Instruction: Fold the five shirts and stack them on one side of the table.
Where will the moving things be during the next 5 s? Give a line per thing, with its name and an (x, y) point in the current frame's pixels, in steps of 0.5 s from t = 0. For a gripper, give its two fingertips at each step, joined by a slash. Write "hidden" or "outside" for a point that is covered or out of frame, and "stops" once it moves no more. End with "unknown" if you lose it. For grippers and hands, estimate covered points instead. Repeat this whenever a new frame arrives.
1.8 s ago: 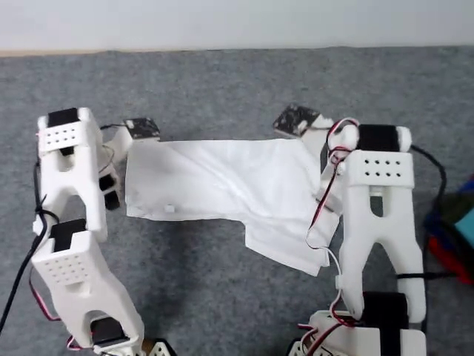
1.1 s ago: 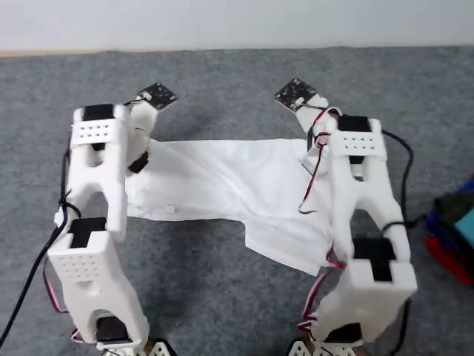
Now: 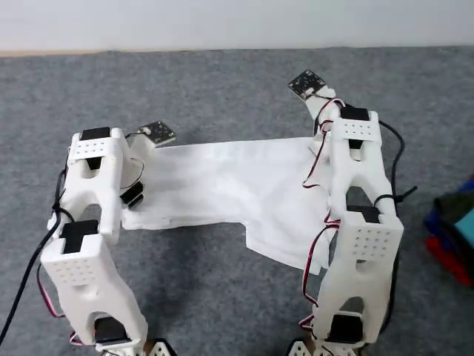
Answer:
white shirt: (241, 191) (241, 191) (239, 192) (238, 193) (238, 193) (238, 193) (238, 193) (238, 193) (236, 195) (234, 197) (234, 198)
left gripper: (138, 205)/(132, 206) (137, 197)/(131, 200) (135, 213)/(129, 215) (128, 208)/(122, 209) (118, 186)/(111, 187) (116, 185)/(110, 185) (115, 185)/(109, 184) (108, 185)/(102, 184) (92, 188)/(86, 187) stops
right gripper: (327, 164)/(333, 161) (295, 170)/(301, 167) (293, 176)/(299, 173) (293, 182)/(300, 178) (295, 196)/(305, 192) (293, 224)/(308, 220) (291, 251)/(311, 248) (279, 268)/(304, 265) (271, 267)/(297, 265) (270, 266)/(281, 265) (269, 254)/(276, 252)

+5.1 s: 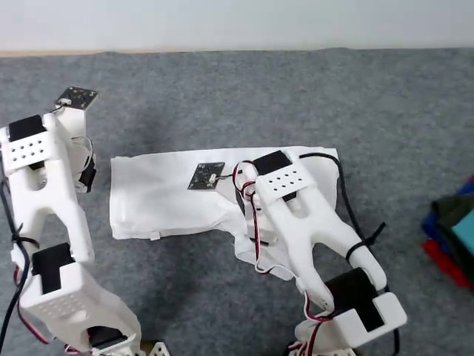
white shirt: (234, 198) (233, 197) (232, 195) (228, 192) (226, 190) stops
left gripper: (89, 190)/(83, 188) (89, 190)/(83, 188) (89, 192)/(83, 190) (91, 198)/(85, 197) (93, 205)/(87, 204) (93, 204)/(87, 204) (93, 203)/(87, 202) (96, 201)/(90, 201) stops
right gripper: (269, 251)/(276, 249) (276, 240)/(282, 238) (276, 211)/(282, 209) (274, 190)/(281, 189) (274, 175)/(282, 173) (283, 178)/(297, 176) (293, 216)/(312, 213) (296, 223)/(315, 221) (300, 217)/(310, 215) (298, 200)/(307, 198) (297, 184)/(303, 181)

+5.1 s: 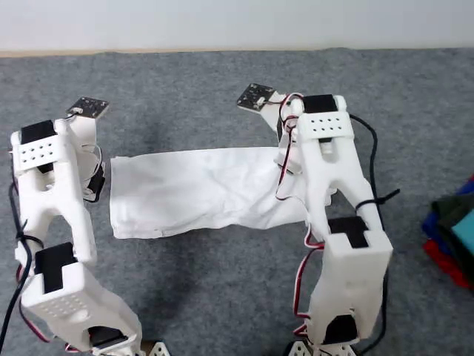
right gripper: (296, 180)/(302, 178) (301, 166)/(307, 164) (303, 159)/(313, 157) (299, 172)/(314, 170) (288, 209)/(305, 204) (267, 221)/(283, 216) (250, 197)/(259, 195) (246, 176)/(255, 174) (275, 167)/(285, 165) (297, 189)/(304, 187) (311, 198)/(317, 195)

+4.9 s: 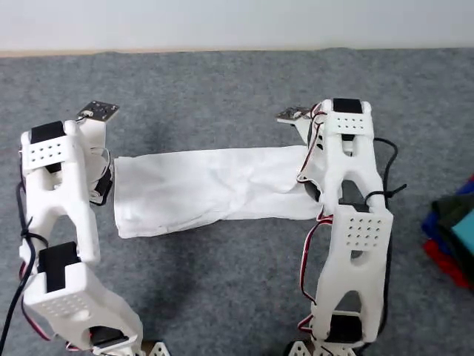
left gripper: (102, 205)/(96, 203) (102, 205)/(96, 203) (103, 205)/(97, 203) (104, 205)/(98, 203) (104, 205)/(98, 204) (105, 206)/(99, 204) (105, 207)/(99, 205) (105, 207)/(99, 205) (105, 207)/(99, 205) (107, 211)/(101, 209) (108, 213)/(102, 211)
right gripper: (316, 200)/(322, 197) (288, 190)/(296, 187) (279, 186)/(288, 184) (267, 177)/(276, 175) (259, 171)/(267, 169) (263, 173)/(271, 171) (267, 175)/(275, 173) (271, 182)/(280, 179) (276, 190)/(286, 187) (252, 195)/(261, 192) (250, 202)/(258, 200)

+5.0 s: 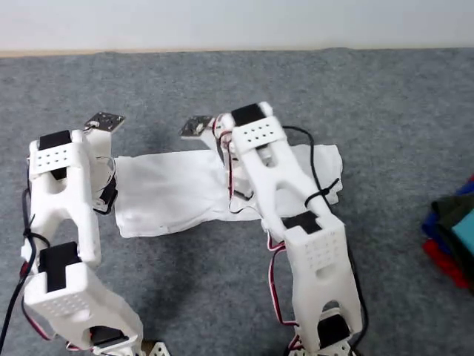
left gripper: (108, 213)/(102, 211) (108, 213)/(102, 211) (109, 210)/(104, 209) (115, 208)/(109, 207) (115, 208)/(109, 207) (115, 208)/(109, 207) (115, 208)/(109, 207) (118, 207)/(112, 206) (121, 206)/(116, 205) stops
right gripper: (250, 202)/(258, 200) (301, 201)/(309, 198) (320, 198)/(327, 195) (322, 194)/(329, 192) (326, 206)/(332, 204) (333, 183)/(339, 181) (323, 197)/(329, 195) (316, 188)/(323, 186) (310, 179)/(316, 177) stops

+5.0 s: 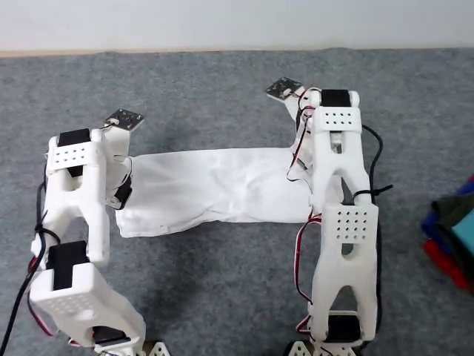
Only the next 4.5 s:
white shirt: (228, 188) (228, 188) (228, 188) (228, 188) (228, 188) (228, 188) (229, 188) (227, 188) (220, 188) (190, 191)
left gripper: (122, 208)/(116, 207) (123, 205)/(117, 204) (124, 202)/(118, 201) (119, 189)/(104, 189) (120, 193)/(97, 194) (122, 201)/(91, 202) (128, 202)/(99, 201) (130, 201)/(108, 199) (119, 200)/(110, 199) (87, 208)/(82, 207)
right gripper: (308, 176)/(315, 174) (309, 169)/(316, 167) (310, 162)/(316, 159) (334, 194)/(340, 191) (341, 212)/(347, 209) (343, 226)/(350, 223) stops

